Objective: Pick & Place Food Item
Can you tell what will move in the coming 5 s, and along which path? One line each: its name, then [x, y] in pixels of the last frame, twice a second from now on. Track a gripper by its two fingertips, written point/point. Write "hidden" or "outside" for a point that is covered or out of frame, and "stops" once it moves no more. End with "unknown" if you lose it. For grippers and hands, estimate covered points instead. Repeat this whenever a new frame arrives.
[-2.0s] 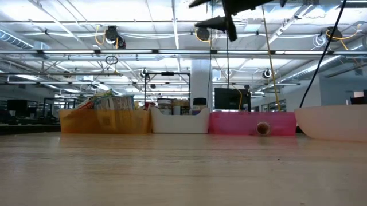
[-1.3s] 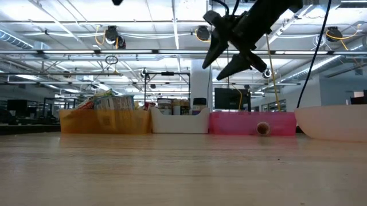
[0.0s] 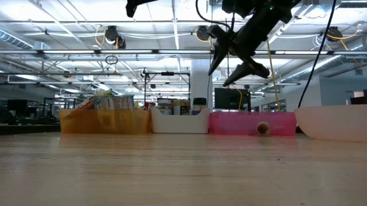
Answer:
small clear spice bottle: [263, 128] [263, 128] [263, 128] [263, 128] [263, 128] [263, 128] [260, 127] [243, 118] [226, 110] [185, 69] [181, 39]
robot's left gripper: outside outside [153, 6]/outside [149, 11]/[150, 4] [154, 16]/[155, 9] [154, 15]/[154, 8] [156, 11]/[155, 3] [156, 10]/[155, 3] [156, 10]/[155, 3] [156, 10]/[155, 3] [157, 7]/outside
robot's right gripper: [211, 78]/[225, 88] [200, 65]/[211, 76] [235, 87]/[248, 93] [256, 97]/[273, 100] [255, 111]/[273, 112] [257, 123]/[274, 123] [258, 129]/[275, 128] [258, 128]/[271, 128] [221, 110]/[233, 115] [179, 69]/[187, 78] [177, 37]/[183, 46]

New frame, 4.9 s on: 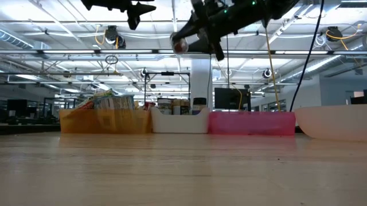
small clear spice bottle: [179, 44] [192, 18] [200, 7] [204, 6] [206, 5] [206, 3] [207, 2] [207, 3] [207, 3] [212, 1] [187, 30]
robot's left gripper: [155, 9]/[153, 1] [170, 1]/outside outside [202, 2]/outside [198, 11]/outside [202, 12]/outside [205, 9]/outside [207, 7]/outside [207, 6]/outside [209, 0]/outside [190, 29]/[193, 20]
robot's right gripper: [175, 44]/[182, 54] [187, 15]/[189, 27] outside/[202, 9] outside/[206, 12] outside/[204, 13] outside/[203, 9] outside/[204, 10] outside/[204, 12] outside/[204, 12] [206, 1]/[204, 19] [220, 12]/[219, 28]

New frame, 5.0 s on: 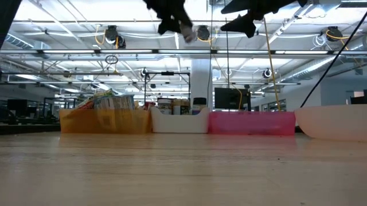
small clear spice bottle: [187, 30] [181, 71] [179, 84] [174, 99] [177, 107] [175, 110] [174, 111] [174, 112] [173, 113] [174, 115] [176, 118]
robot's left gripper: [190, 29]/[193, 20] [178, 75]/[184, 73] [175, 85]/[183, 85] [172, 96]/[182, 95] [172, 106]/[183, 105] [173, 105]/[183, 105] [174, 110]/[184, 109] [174, 113]/[184, 113] [170, 118]/[181, 118] [169, 118]/[184, 118] [176, 114]/[192, 110]
robot's right gripper: [220, 12]/[219, 28] [224, 32]/[228, 42] [230, 50]/[235, 60] [230, 48]/[235, 59] [230, 48]/[236, 59] [231, 50]/[237, 61] [232, 51]/[237, 62] stops

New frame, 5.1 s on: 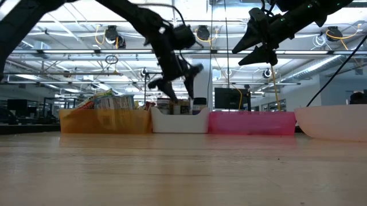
robot's left gripper: [178, 106]/[193, 102] [165, 38]/[172, 33] outside [105, 11]/[105, 5] [93, 29]/[92, 23] [95, 41]/[95, 36] [97, 46]/[97, 42] [98, 61]/[99, 58] [97, 71]/[98, 68] stops
robot's right gripper: [233, 53]/[239, 64] [233, 46]/[238, 57] [258, 11]/[261, 20] [282, 8]/[284, 15] [305, 14]/[306, 18] [279, 56]/[280, 56] [277, 73]/[277, 73] [278, 84]/[278, 84] [279, 88]/[279, 88] [278, 84]/[278, 84] [278, 84]/[278, 84]

